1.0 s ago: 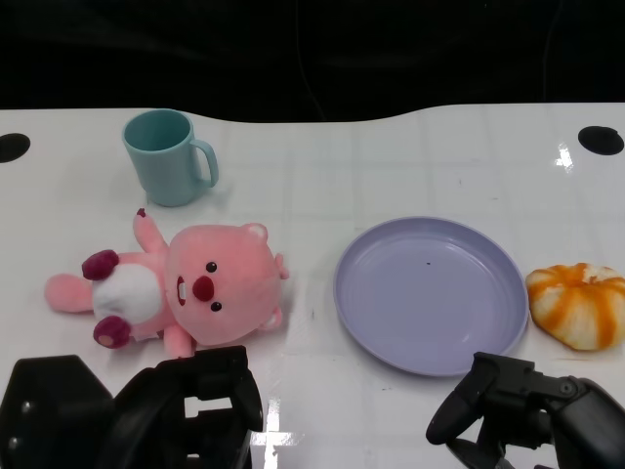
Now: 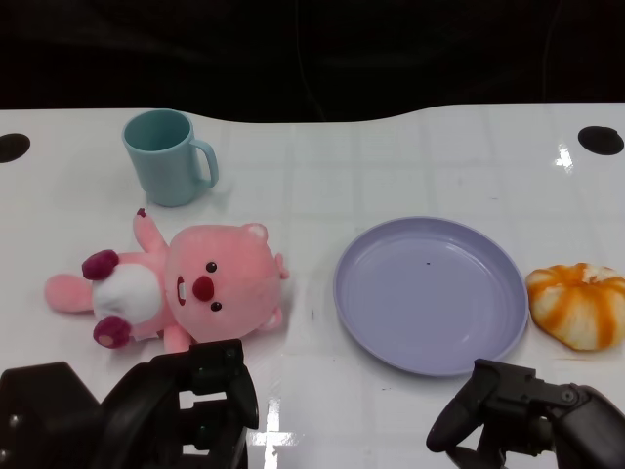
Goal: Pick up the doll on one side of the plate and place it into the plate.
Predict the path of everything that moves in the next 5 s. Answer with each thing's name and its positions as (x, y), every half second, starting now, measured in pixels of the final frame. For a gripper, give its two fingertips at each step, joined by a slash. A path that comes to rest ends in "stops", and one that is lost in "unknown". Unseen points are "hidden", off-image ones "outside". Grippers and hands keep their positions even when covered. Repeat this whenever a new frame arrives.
pink plush doll: (182, 286) (182, 286) (182, 286) (182, 286) (182, 286) (182, 286) (182, 276) (185, 281) (198, 269) (270, 242) (370, 230)
left gripper: (241, 432)/(255, 427) (224, 395)/(236, 351) (207, 357)/(218, 275) (178, 331)/(192, 220) (159, 316)/(173, 200) (159, 315)/(168, 227) (154, 311)/(164, 248) (156, 316)/(166, 252) (172, 302)/(179, 229) (241, 277)/(251, 197) (340, 271)/(355, 182)
right gripper: (448, 449)/(431, 447) (440, 447)/(422, 444) (431, 445)/(414, 442) (430, 445)/(412, 442) (429, 445)/(412, 442) (429, 445)/(411, 442) (429, 452)/(412, 449) (430, 452)/(413, 449) (431, 451)/(413, 448) (429, 451)/(412, 448) (422, 458)/(403, 456)

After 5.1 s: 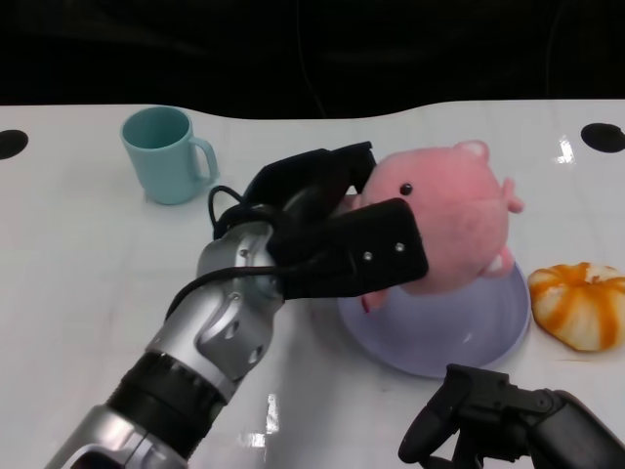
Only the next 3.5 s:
pink plush doll: (391, 229) (431, 265) (421, 270) stops
left gripper: (361, 271)/(376, 180) (392, 299)/(399, 206) (408, 297)/(413, 191) (396, 291)/(410, 192) (333, 294)/(370, 266) (274, 370)/(303, 368) (256, 419)/(269, 416) (249, 433)/(253, 425)
right gripper: (420, 460)/(401, 457) (420, 460)/(401, 457) (423, 458)/(405, 456) (429, 455)/(411, 452) stops

